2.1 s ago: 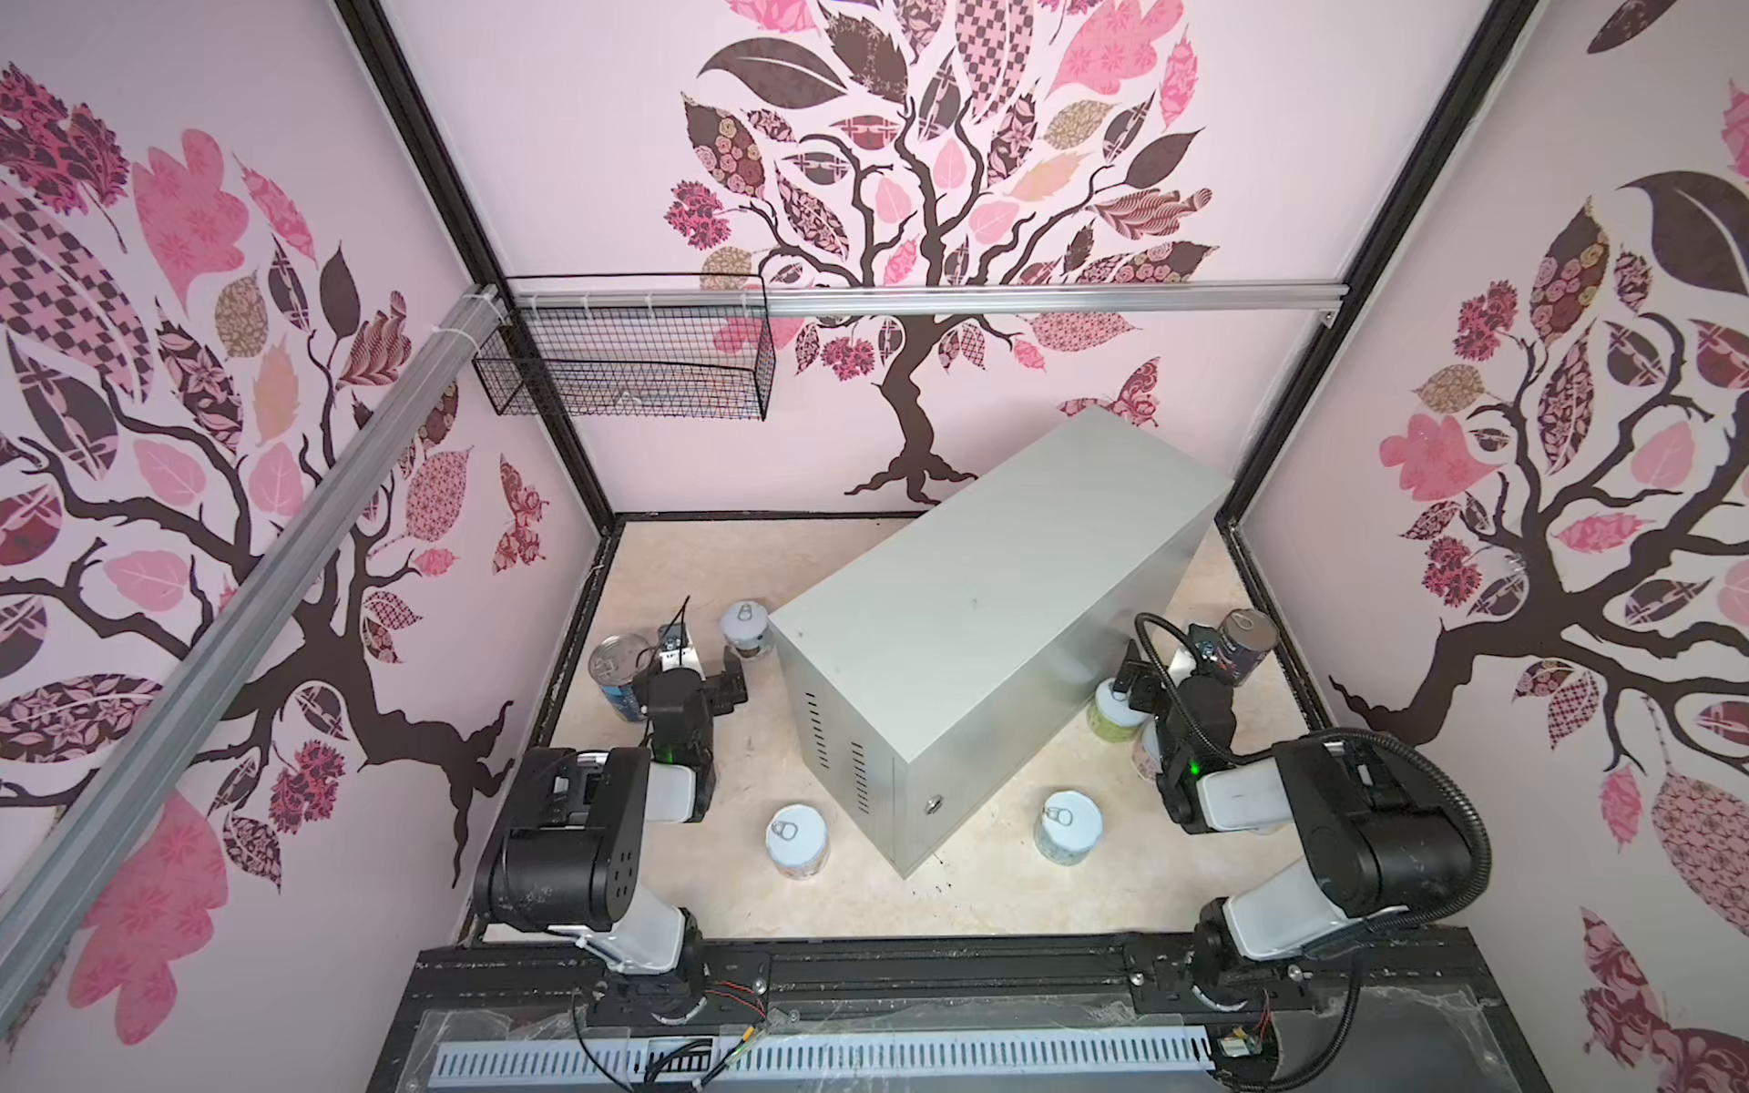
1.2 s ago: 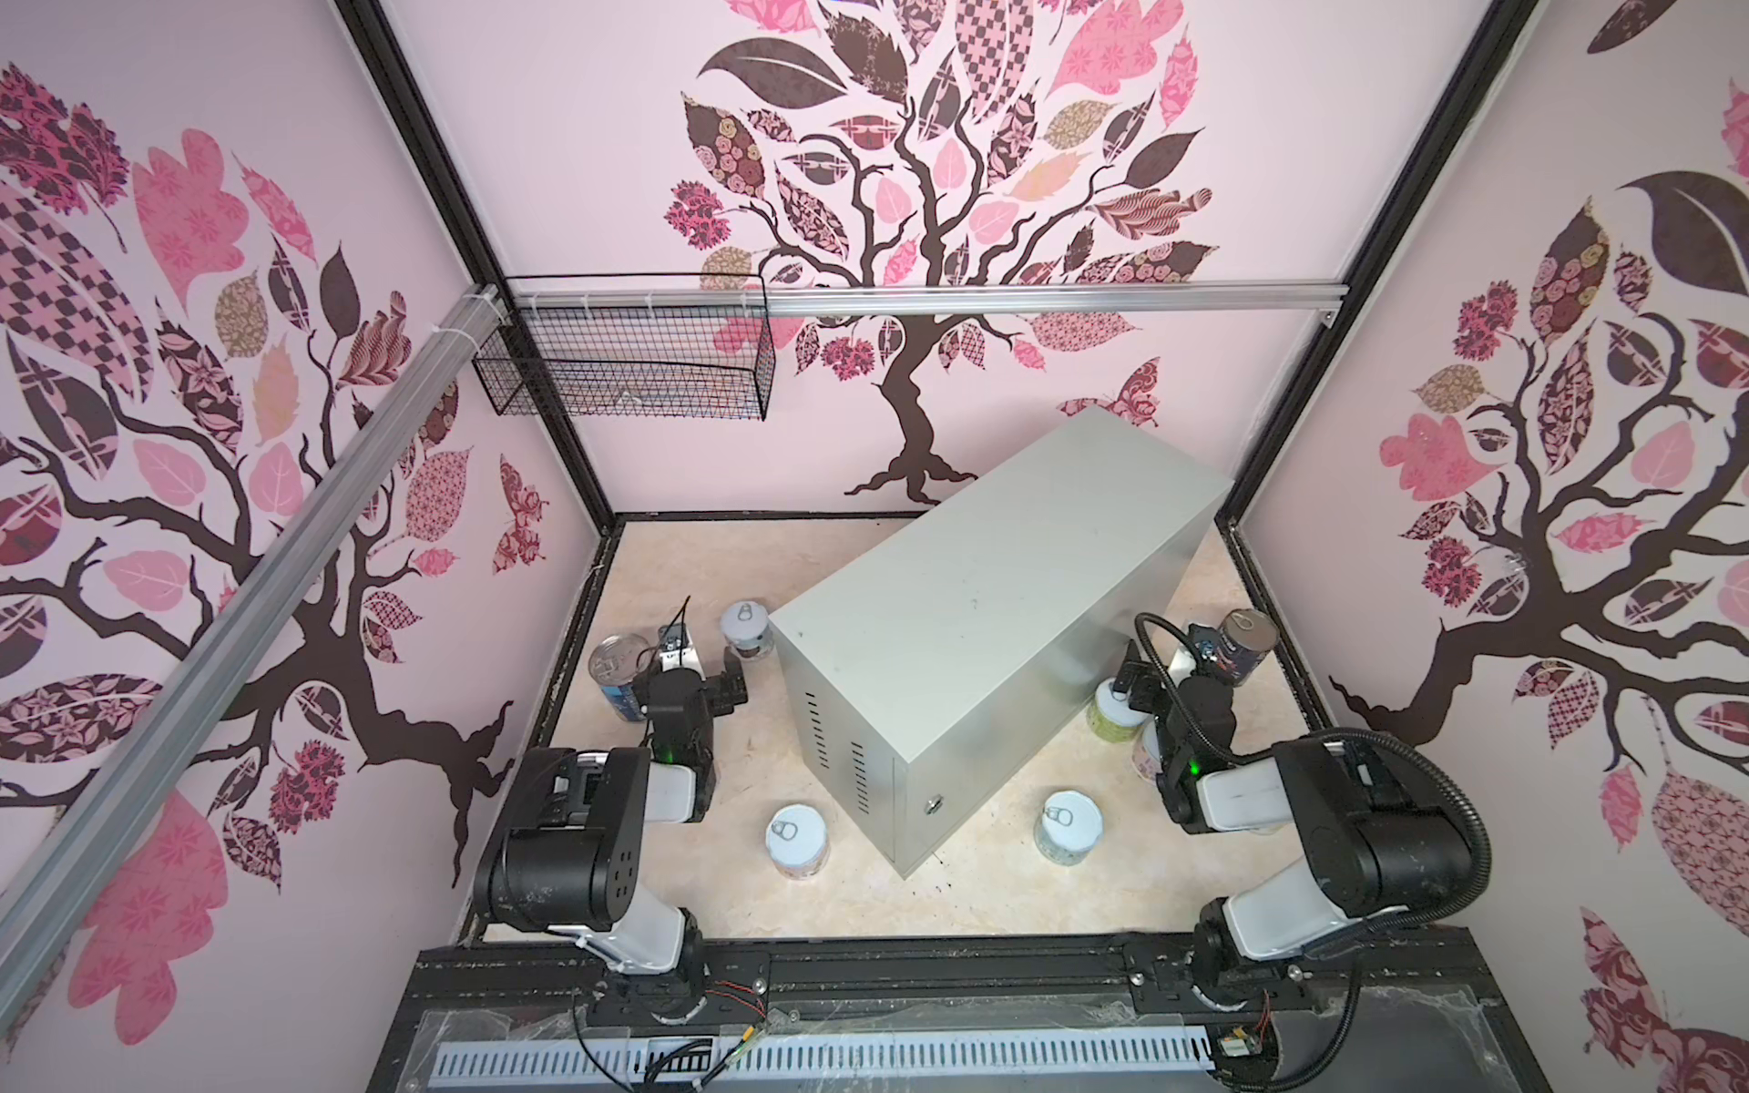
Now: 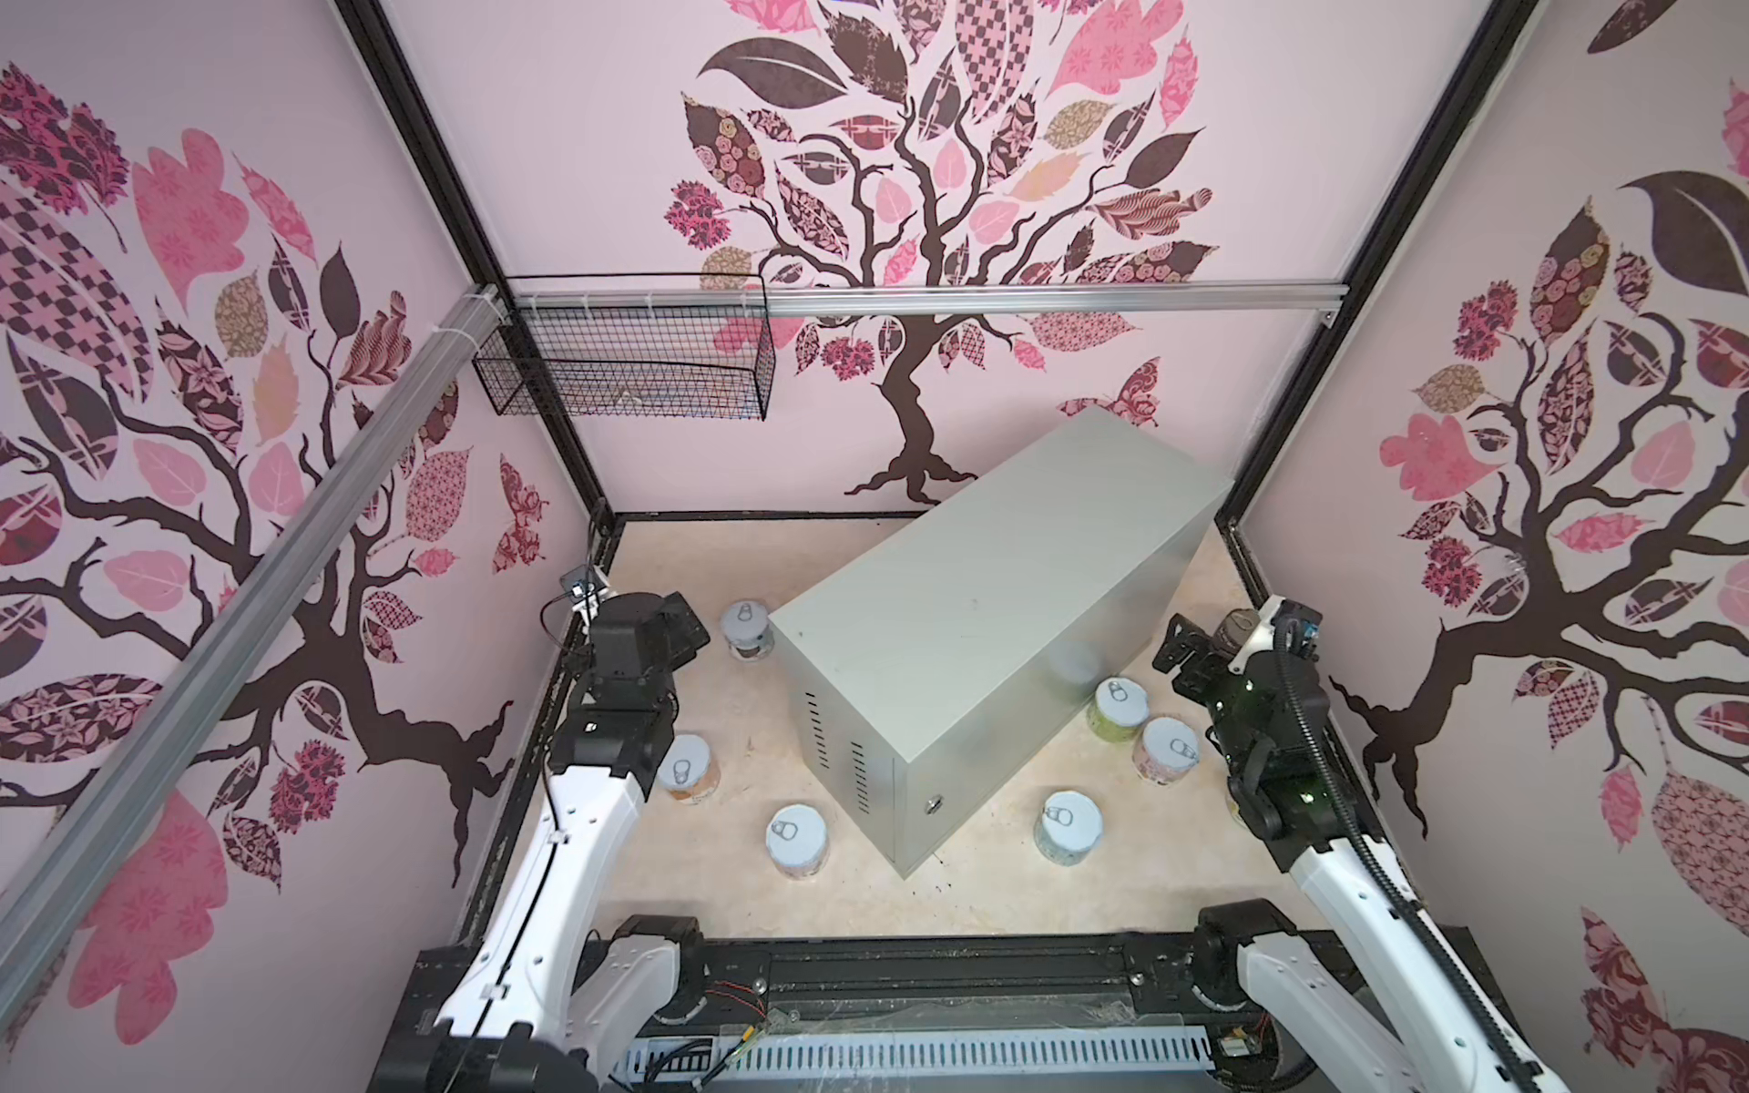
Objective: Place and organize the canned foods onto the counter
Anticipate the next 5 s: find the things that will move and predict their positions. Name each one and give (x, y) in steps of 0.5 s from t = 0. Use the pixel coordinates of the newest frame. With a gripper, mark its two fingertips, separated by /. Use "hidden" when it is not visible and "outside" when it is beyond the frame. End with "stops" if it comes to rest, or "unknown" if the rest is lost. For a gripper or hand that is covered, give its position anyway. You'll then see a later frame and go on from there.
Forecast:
pink-labelled can: (1167, 749) (1167, 749) (1167, 749) (1167, 749) (1167, 749) (1167, 749) (1167, 749) (1167, 749) (1164, 747) (1161, 727) (1172, 681)
left gripper: (629, 601)/(700, 623) (672, 672)/(734, 677) (725, 722)/(778, 724) (734, 736)/(785, 738) (739, 741)/(791, 741) (743, 743)/(795, 740) (744, 743)/(796, 739) (746, 743)/(798, 741) (741, 737)/(793, 729) (718, 727)/(769, 705) (691, 722)/(743, 691)
right gripper: (1159, 659)/(1200, 620) (1140, 710)/(1176, 673) (1127, 736)/(1173, 699) (1128, 748)/(1187, 707) (1127, 754)/(1189, 714) (1129, 751)/(1192, 720) (1132, 749)/(1194, 725) (1134, 749)/(1194, 727) (1133, 744)/(1192, 721) (1136, 719)/(1189, 693) (1153, 673)/(1194, 642)

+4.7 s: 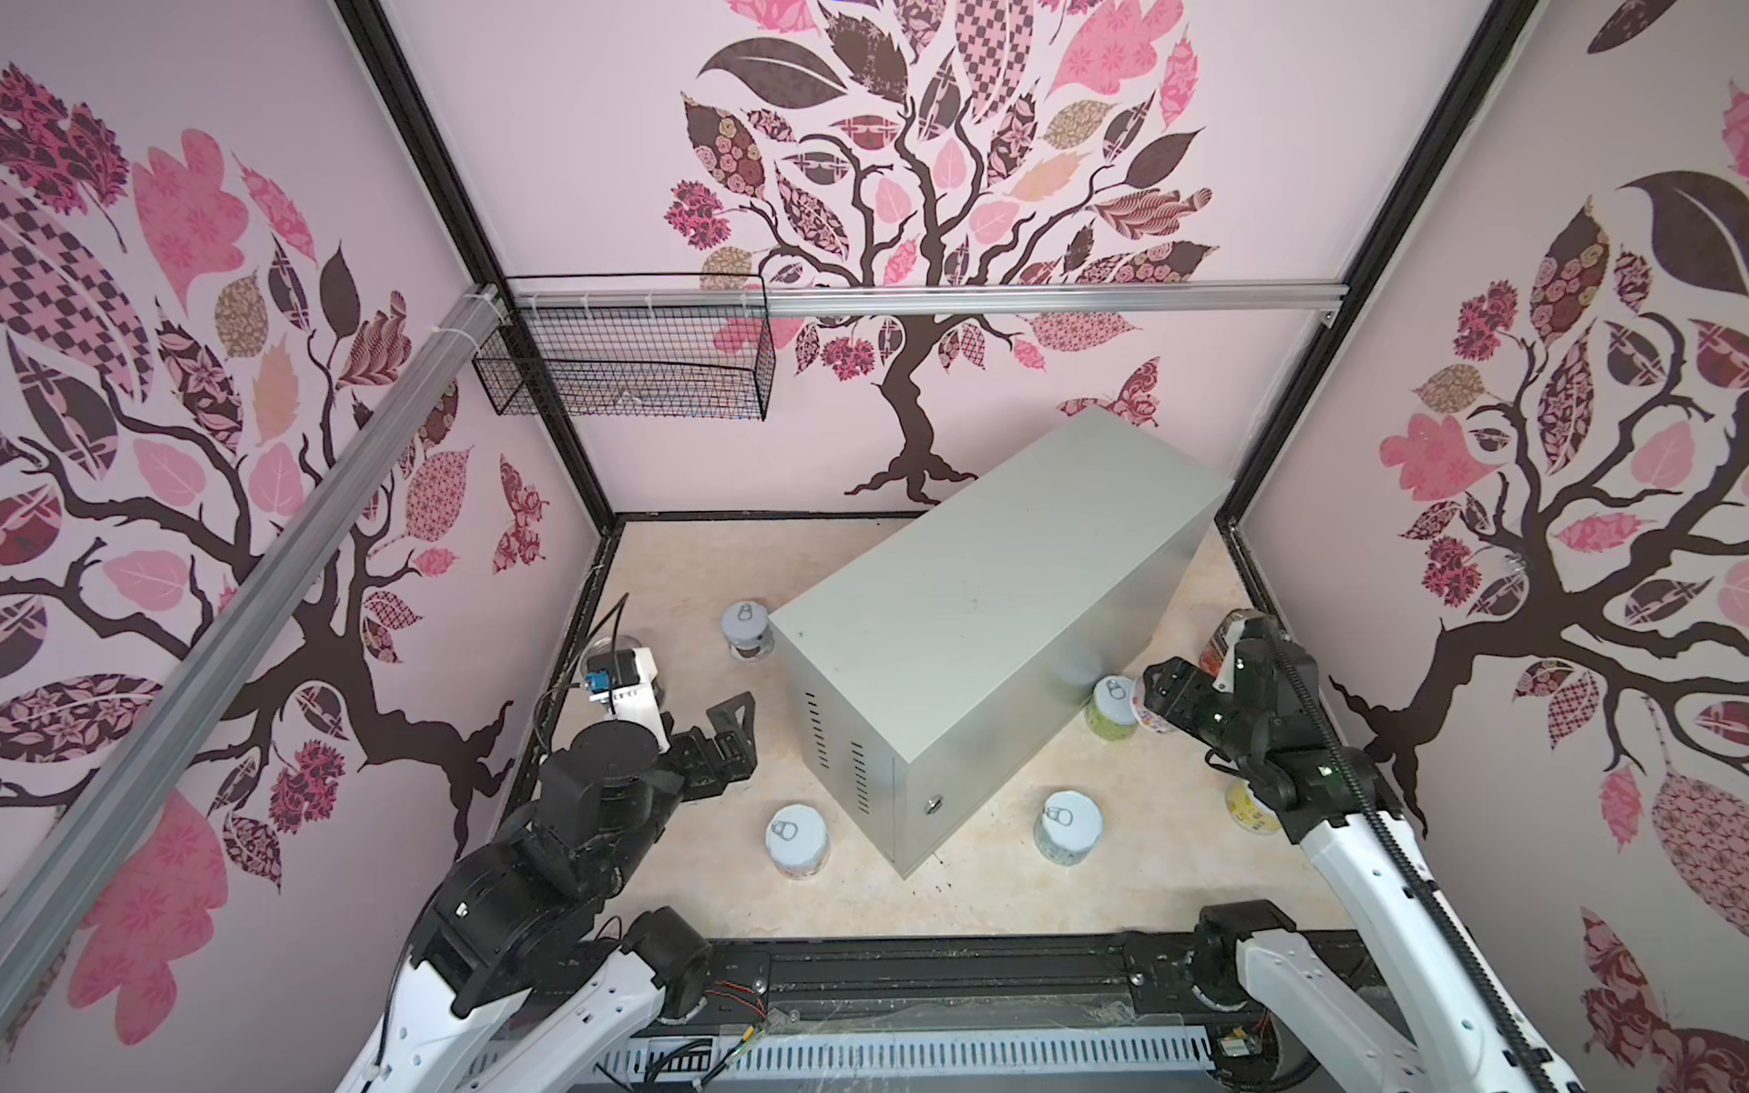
pink-labelled can: (1164, 705) (1179, 660) (1180, 578) (1143, 500) (1098, 478) (1090, 472) (1085, 464) (1085, 459) stops
right gripper: (1142, 697)/(1189, 669) (1163, 652)/(1199, 618) (1164, 566)/(1202, 530) (1123, 488)/(1162, 449) (1075, 470)/(1114, 429) (1057, 465)/(1103, 426) (1042, 473)/(1088, 429) (1049, 481)/(1096, 435) (1056, 488)/(1103, 440) stops

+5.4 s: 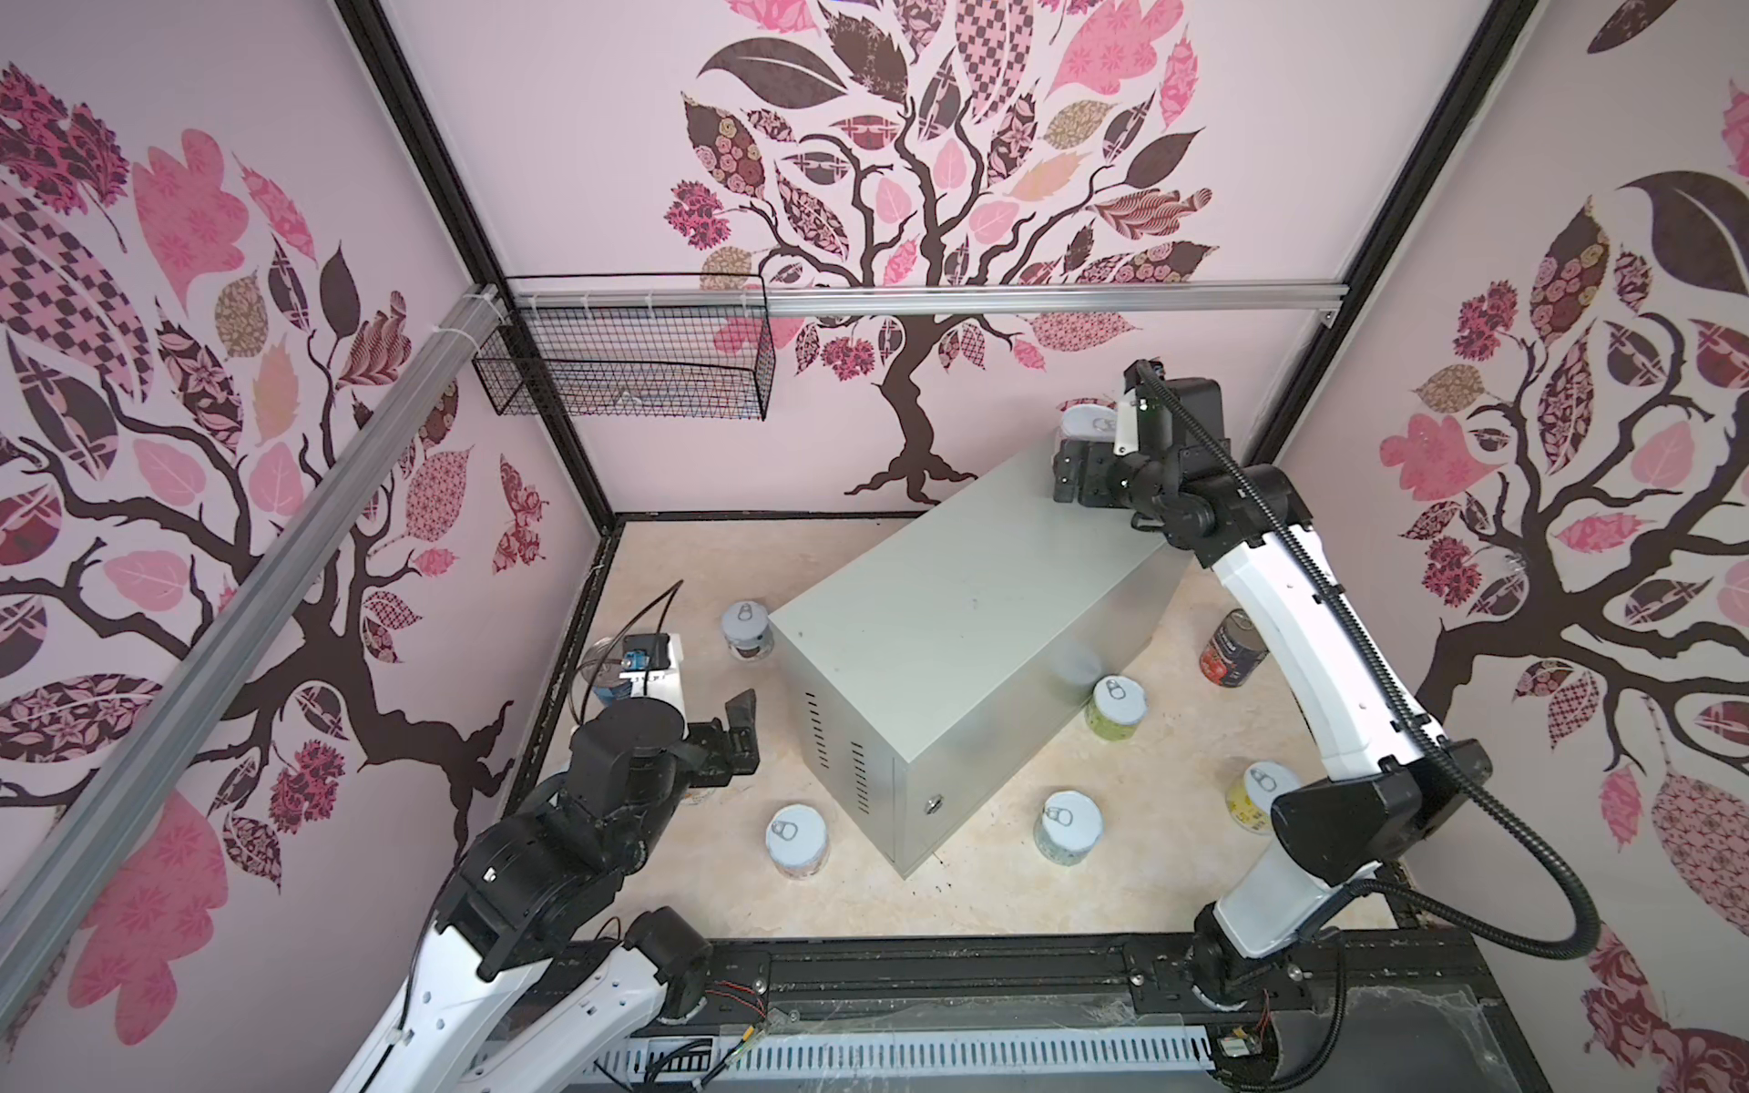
left gripper: (702, 719)/(754, 694) (690, 716)/(739, 701) (678, 713)/(724, 708) (719, 749)/(765, 752) (751, 792)/(795, 780) (768, 832)/(809, 787) (777, 847)/(821, 802) stops
right gripper: (1058, 492)/(1107, 445) (1122, 572)/(1145, 515) (1186, 653)/(1183, 585) (1167, 684)/(1163, 621) (1147, 704)/(1141, 645) (1131, 707)/(1123, 649) stops

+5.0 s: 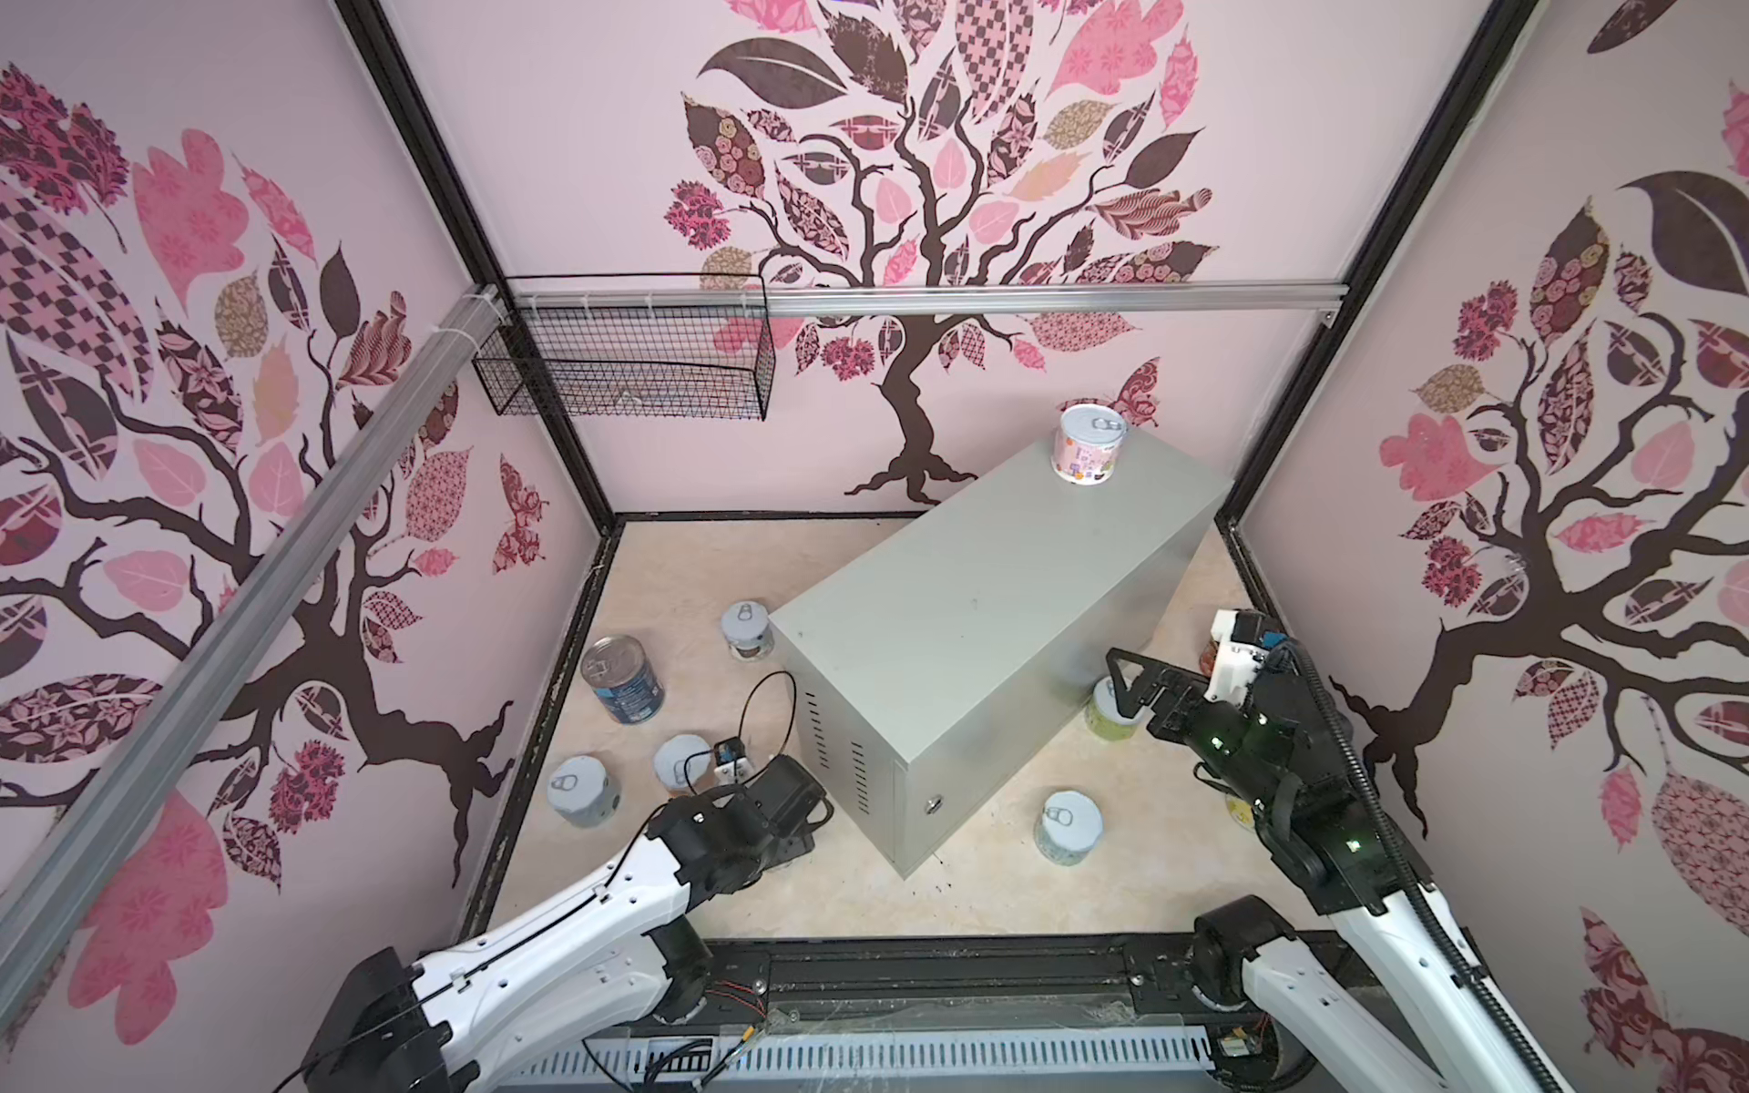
pink-labelled can: hidden hidden (713, 762) (722, 710) (784, 679) (859, 652) (914, 634) (929, 628) stops
left gripper: (773, 855)/(823, 809) (754, 826)/(796, 775) (719, 809)/(749, 738) (742, 770)/(776, 692) (803, 737)/(840, 661) (873, 705)/(913, 634) (934, 684)/(975, 615) (959, 671)/(997, 598) (887, 678)/(918, 598) (802, 714)/(824, 632) (780, 762)/(791, 682)
right gripper: (1123, 713)/(1112, 650) (1122, 717)/(1111, 655) (1131, 719)/(1120, 653) (1138, 719)/(1127, 653) (1141, 722)/(1129, 656) (1142, 727)/(1129, 659) (1144, 735)/(1128, 666) (1153, 742)/(1122, 667) (1149, 724)/(1097, 649) (1095, 720)/(1032, 652) (1011, 727)/(952, 664)

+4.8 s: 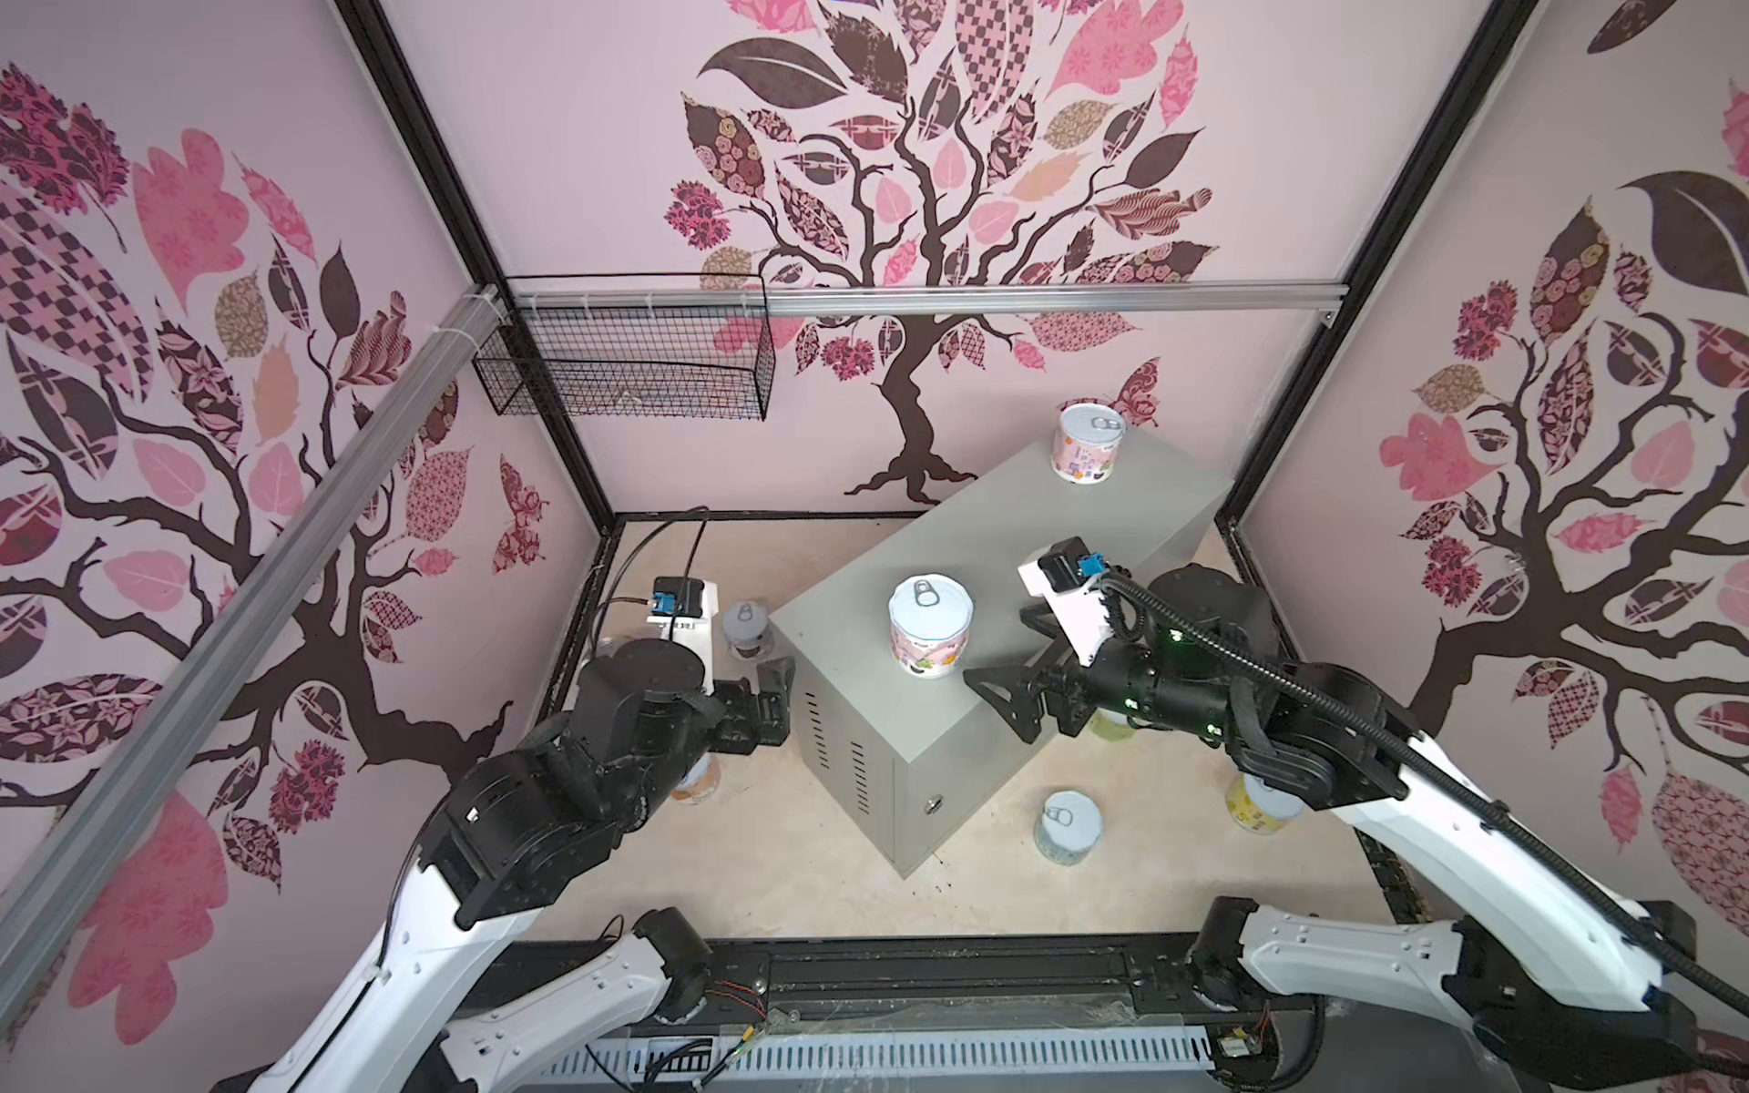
pink-labelled can: (929, 626) (926, 620) (926, 612) (933, 601) (991, 571) (1062, 536) (1133, 502) (1146, 488) (1144, 481) stops
left gripper: (779, 743)/(792, 661) (782, 790)/(790, 713) (787, 790)/(795, 713) (780, 794)/(791, 715) (773, 787)/(786, 705) (766, 777)/(782, 691) (758, 767)/(777, 678) (759, 760)/(774, 672) (762, 755)/(773, 668) (765, 749)/(771, 664) (757, 766)/(766, 681)
right gripper: (1028, 738)/(965, 675) (987, 710)/(932, 648) (948, 691)/(894, 634) (946, 675)/(896, 616) (991, 634)/(957, 575) (1049, 587)/(1032, 528) (1106, 540)/(1108, 482) (1112, 523)/(1120, 466) (1105, 514)/(1116, 459) (1099, 506)/(1112, 451) (1120, 504)/(1132, 445)

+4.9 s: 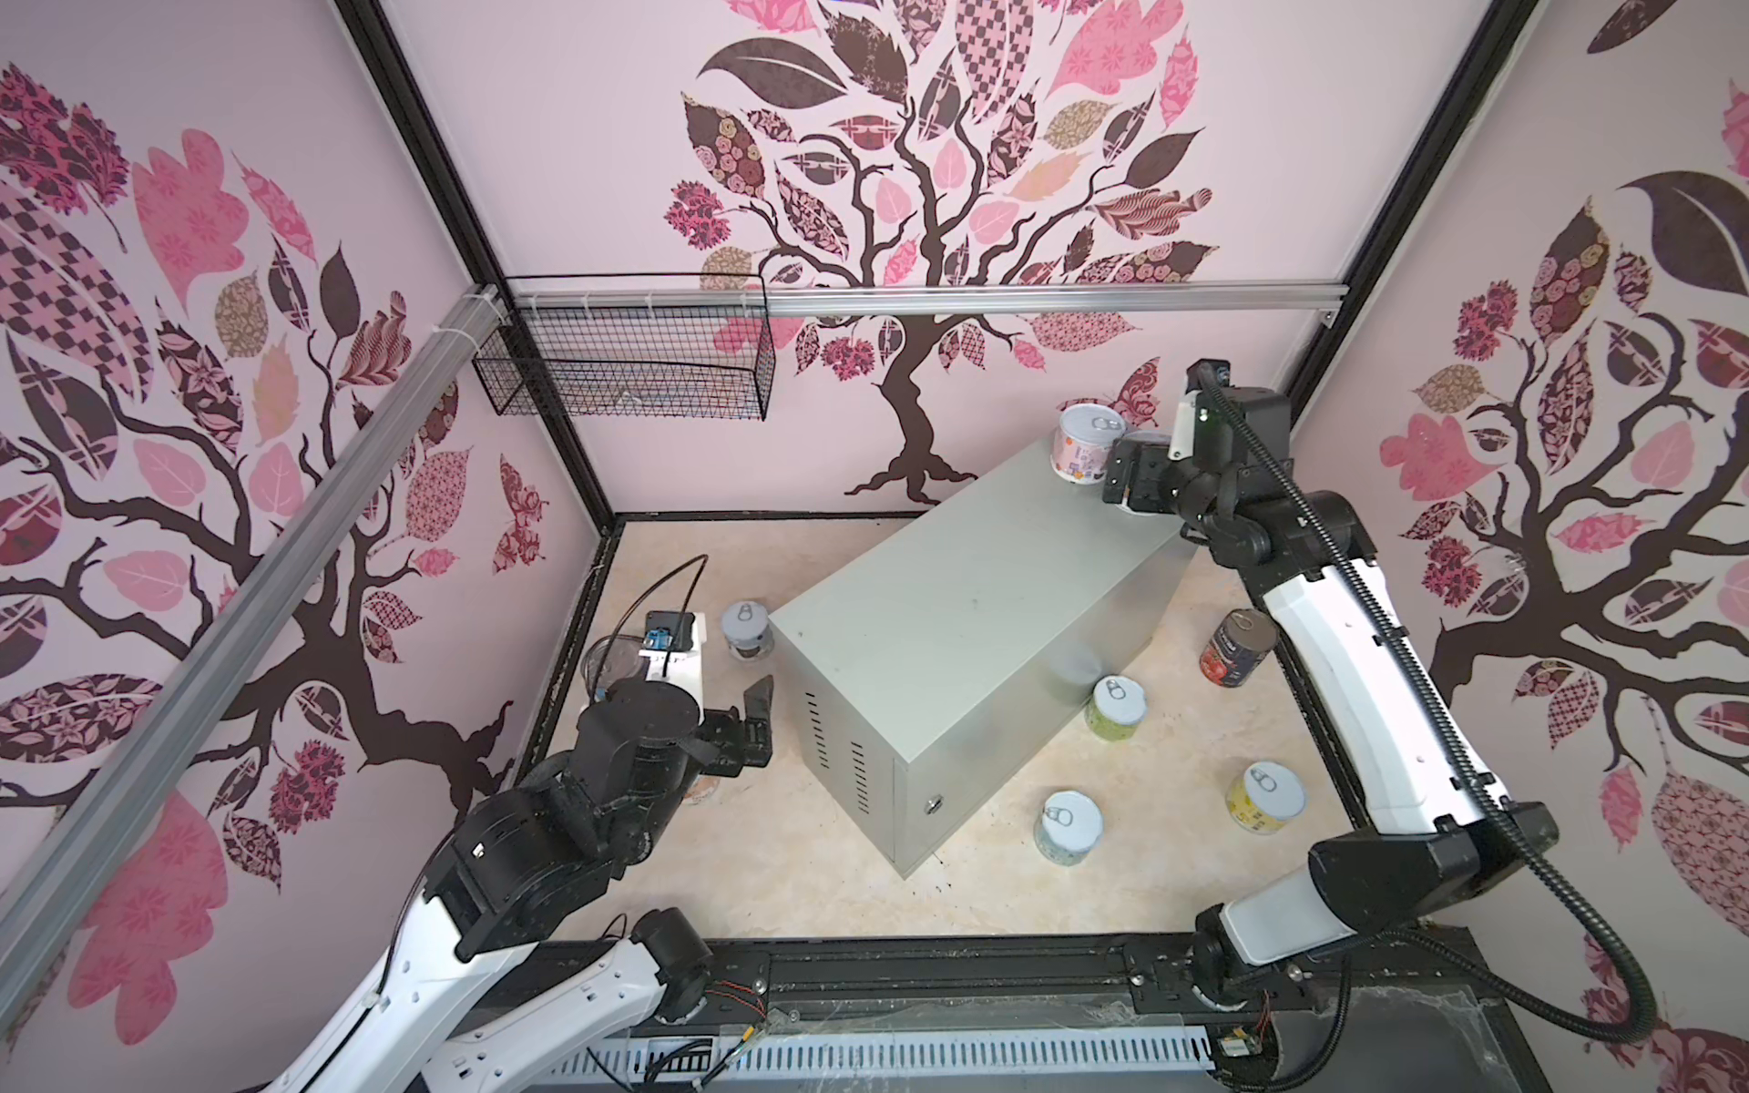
left gripper: (762, 765)/(771, 680) (735, 768)/(746, 683) (748, 733)/(744, 655) (757, 727)/(743, 659) (722, 742)/(736, 681) (686, 756)/(730, 704) (664, 780)/(732, 723) (660, 804)/(737, 739) (660, 809)/(734, 745) (656, 809)/(724, 741) (656, 765)/(716, 716)
right gripper: (1107, 500)/(1120, 443) (1175, 522)/(1181, 456) (1205, 705)/(1191, 624) (1172, 779)/(1162, 716) (1144, 789)/(1132, 733) (1115, 799)/(1102, 750) (1096, 808)/(1084, 762) (1087, 815)/(1075, 768) (1080, 825)/(1064, 779) (1068, 823)/(1052, 773) (1063, 798)/(1049, 749)

